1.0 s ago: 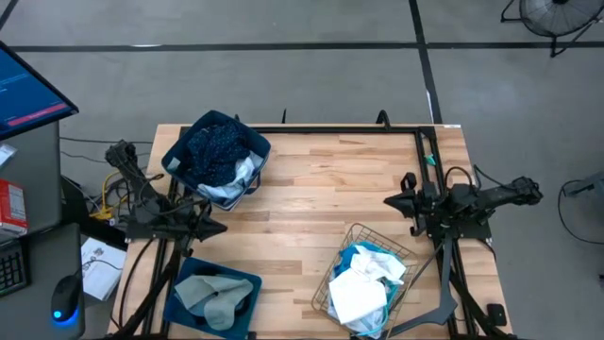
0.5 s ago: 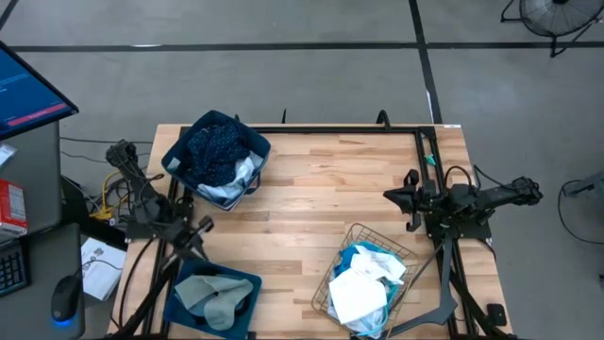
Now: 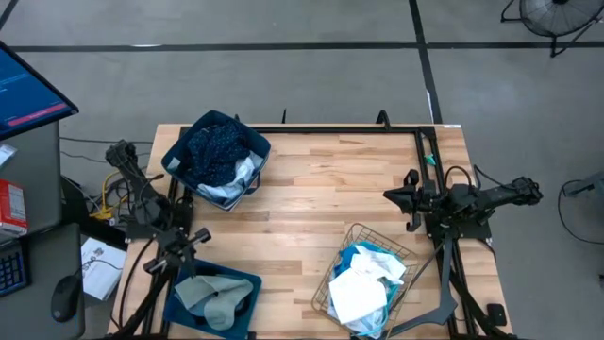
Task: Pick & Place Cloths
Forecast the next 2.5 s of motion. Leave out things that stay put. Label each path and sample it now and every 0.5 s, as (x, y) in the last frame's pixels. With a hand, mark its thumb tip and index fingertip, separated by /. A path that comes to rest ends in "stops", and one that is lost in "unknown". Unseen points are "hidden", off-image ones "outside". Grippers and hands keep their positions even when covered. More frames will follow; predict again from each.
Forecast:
human hand: outside outside (26, 319)/(48, 301) (35, 315)/(51, 295) (43, 311)/(54, 290) (43, 311)/(56, 289)

